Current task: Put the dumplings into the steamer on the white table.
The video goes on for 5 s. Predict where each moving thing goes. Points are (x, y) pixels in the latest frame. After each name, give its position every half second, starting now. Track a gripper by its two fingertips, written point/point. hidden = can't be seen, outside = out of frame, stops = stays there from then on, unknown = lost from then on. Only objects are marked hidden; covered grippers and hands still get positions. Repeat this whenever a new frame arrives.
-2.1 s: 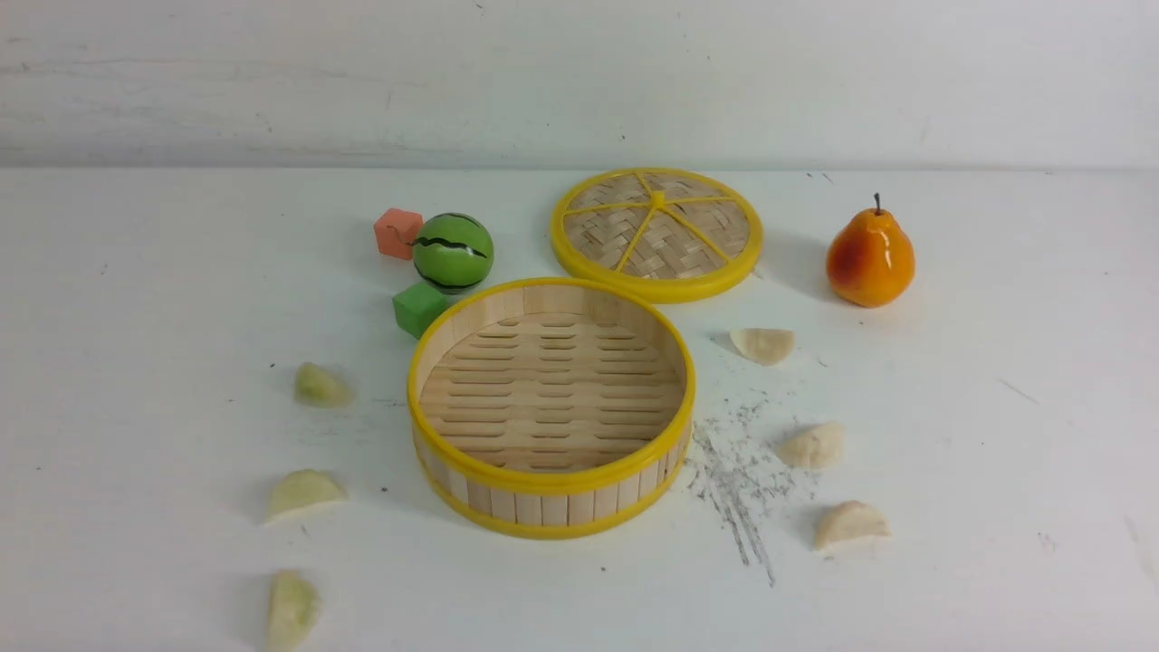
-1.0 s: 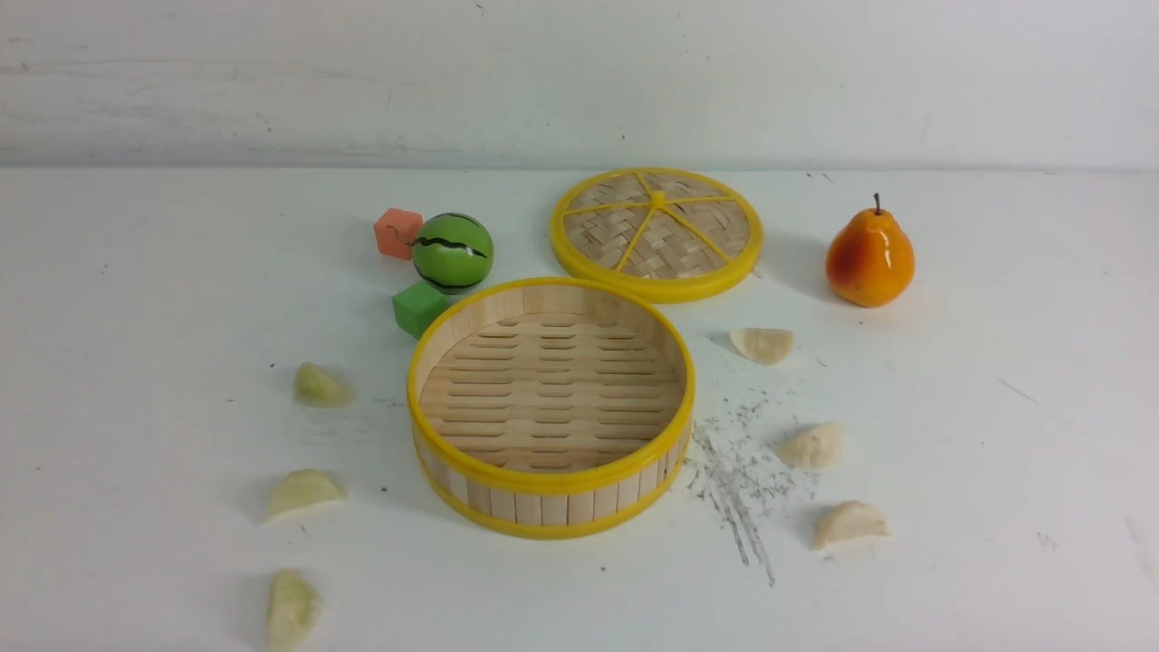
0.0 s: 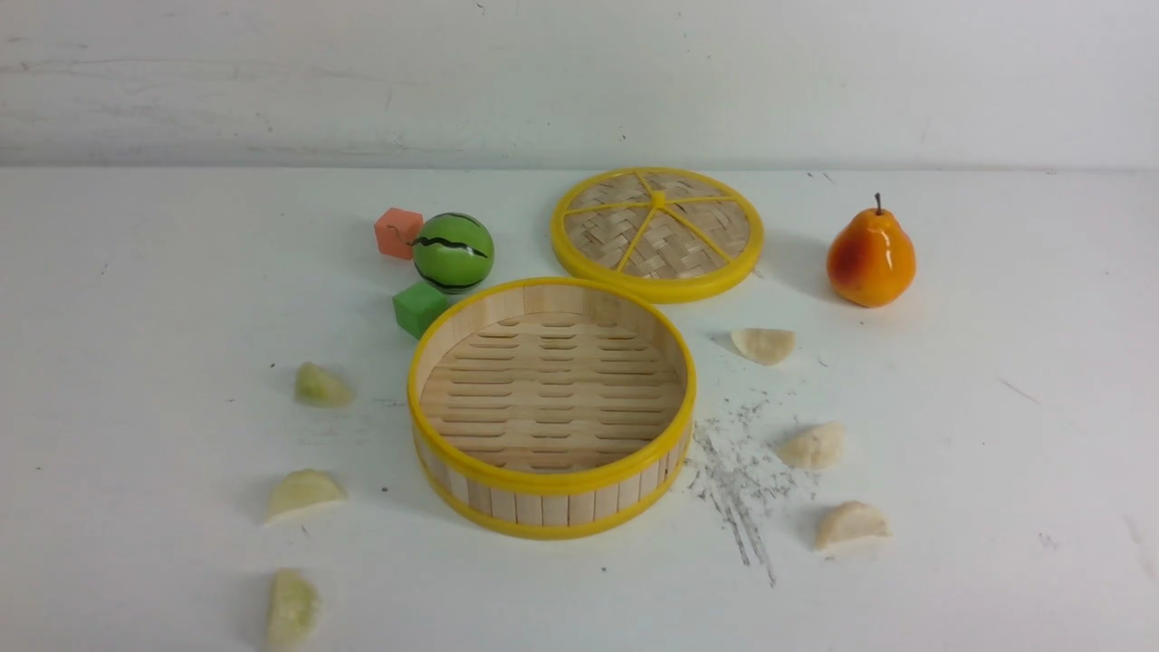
pale green dumpling: (292, 610) (292, 610) (292, 610) (292, 610) (292, 610) (310, 590) (400, 490) (490, 390) (517, 369) stops
robot's left gripper: outside outside outside outside/(19, 372) (248, 551)/(248, 551) (245, 615)/(313, 598) (292, 589)/(328, 581) (494, 334)/(524, 328) (507, 358)/(554, 353) (386, 293)/(437, 299) (355, 450)/(382, 468)
robot's right gripper: outside outside outside (1141, 397)/(1144, 397) (980, 504)/(983, 503) (945, 521)/(949, 520) (930, 522)/(935, 520) (921, 504)/(928, 501) (920, 502)/(928, 499) (921, 511)/(929, 507) (883, 529)/(891, 525)

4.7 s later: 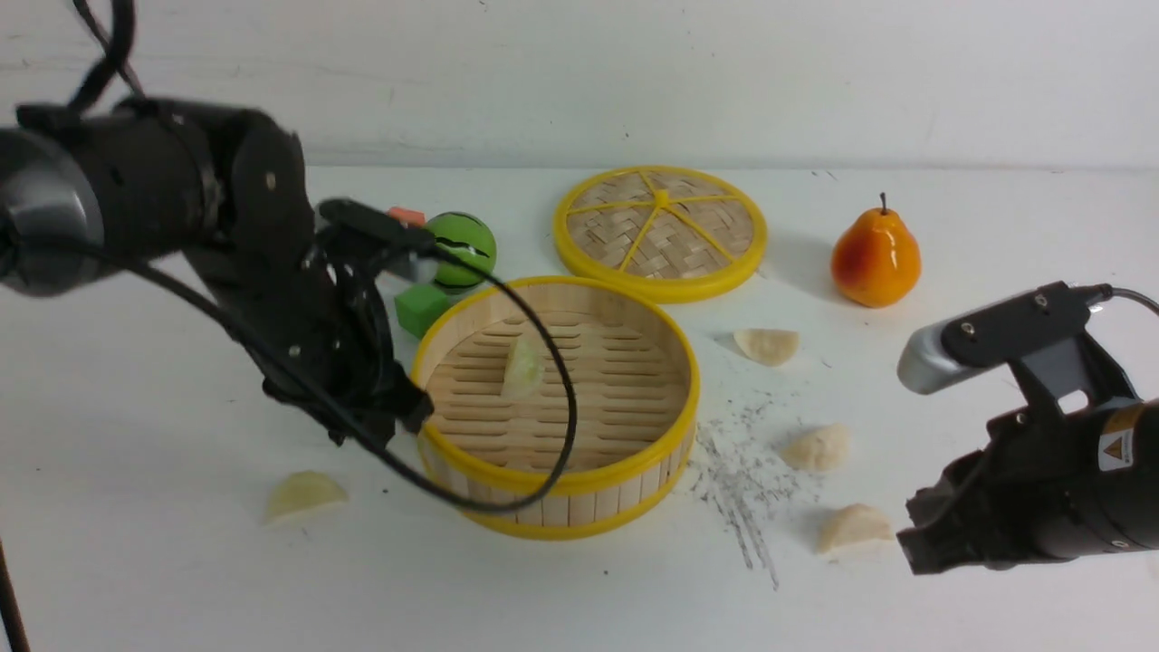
pale green dumpling: (304, 494) (302, 497) (300, 500) (409, 374) (579, 360) (569, 368) stops
pale green dumpling: hidden hidden (321, 384) (321, 384) (321, 384) (321, 384) (321, 384) (321, 384) (358, 360) hidden hidden
robot's left gripper: (357, 416)/(388, 432) (311, 455)/(355, 477) (289, 488)/(317, 517) (373, 410)/(404, 412) (580, 357)/(611, 353) (559, 359)/(605, 357) (442, 255)/(498, 266) (292, 366)/(341, 350) (324, 391)/(354, 387) (512, 259)/(542, 259) (619, 350)/(651, 358)
robot's right gripper: (913, 515)/(922, 511) (857, 539)/(864, 534) (827, 548)/(834, 542) (826, 548)/(834, 541) (813, 548)/(822, 541) (810, 555)/(819, 548) (810, 554)/(819, 548) (805, 550)/(814, 544) (802, 545)/(812, 538) (789, 577)/(801, 570) (784, 584)/(795, 577)

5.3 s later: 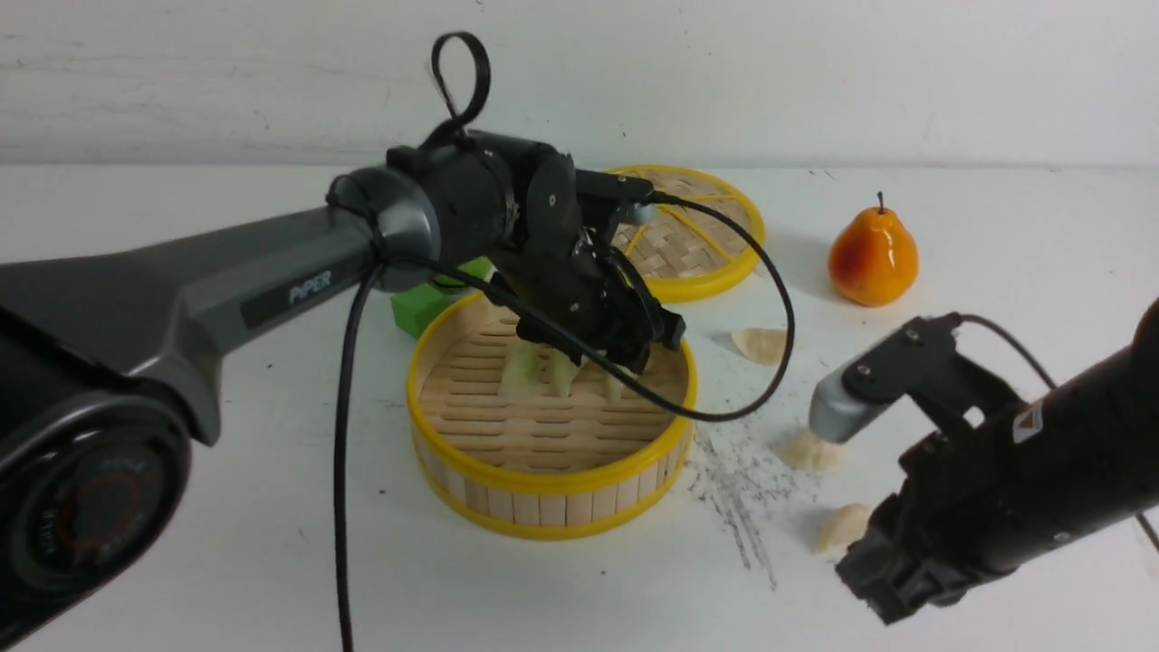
white dumpling: (764, 344) (764, 344) (764, 344) (705, 360) (606, 388) (507, 415) (498, 411) stops
white dumpling: (813, 446) (813, 446) (813, 446) (813, 446) (813, 446) (813, 446) (813, 446) (813, 446) (806, 442) (756, 394) (701, 354)
robot's left gripper: (600, 345)/(655, 360) (459, 171)/(473, 174) (211, 448)/(211, 449) (46, 632)/(47, 633) outside outside outside outside outside outside outside
robot's right gripper: (839, 586)/(852, 573) (855, 431)/(916, 409) (754, 344)/(793, 321) (752, 361)/(776, 344) (737, 267)/(769, 261) (474, 413)/(512, 405) (473, 391)/(534, 386) (792, 275)/(862, 268) (768, 420)/(827, 435) (780, 434)/(817, 437) (674, 322)/(700, 316)

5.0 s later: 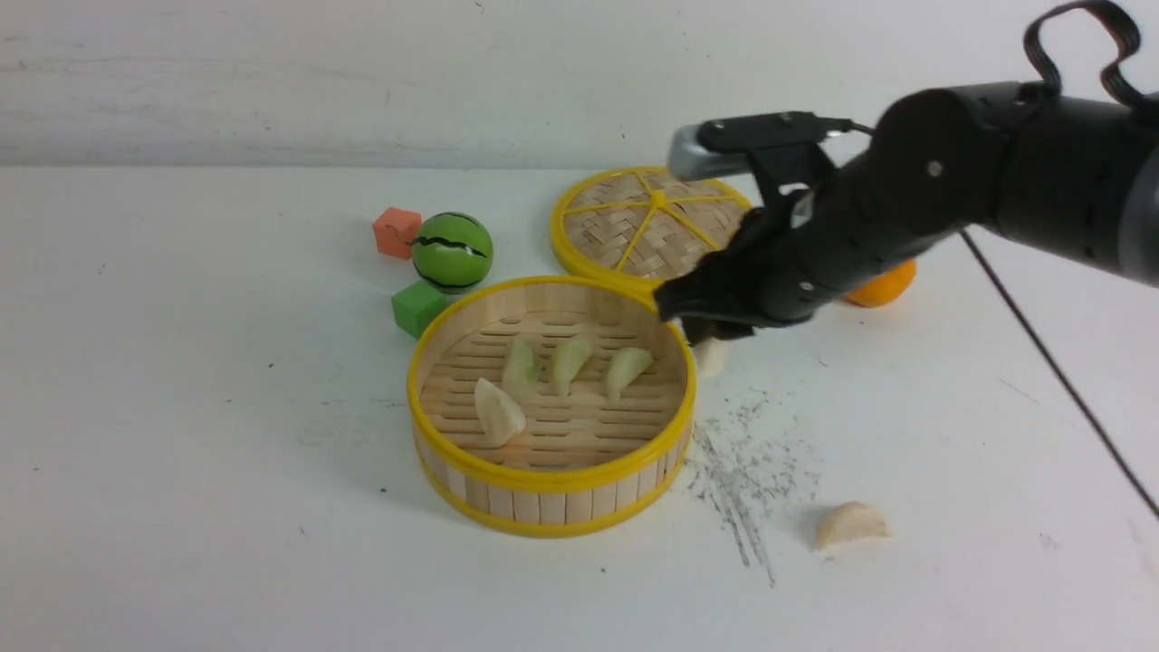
white dumpling: (710, 350) (581, 416) (552, 412) stops
white dumpling: (851, 525) (851, 525) (851, 525) (849, 524) (834, 514) (819, 494) (826, 483) (776, 423) (654, 382) (600, 418) (594, 417)
robot's right gripper: (692, 325)/(718, 320) (547, 402)/(571, 395) (535, 366)/(592, 357) (831, 541)/(895, 546) (799, 488)/(857, 508) (799, 480)/(852, 483) (798, 458)/(848, 459) (800, 447)/(833, 448) (596, 378)/(628, 376) (587, 344)/(647, 342) (955, 258)/(956, 258)

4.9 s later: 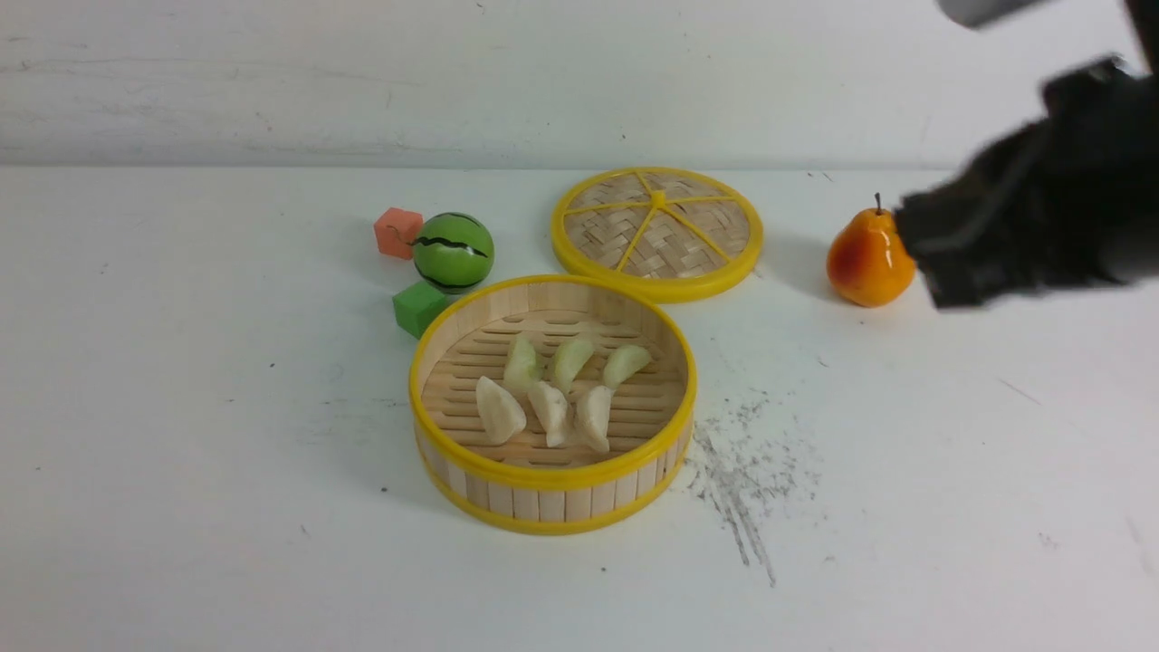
robot's right gripper: (911, 222)/(912, 221) (1087, 505)/(1088, 505) outside outside outside outside outside stops

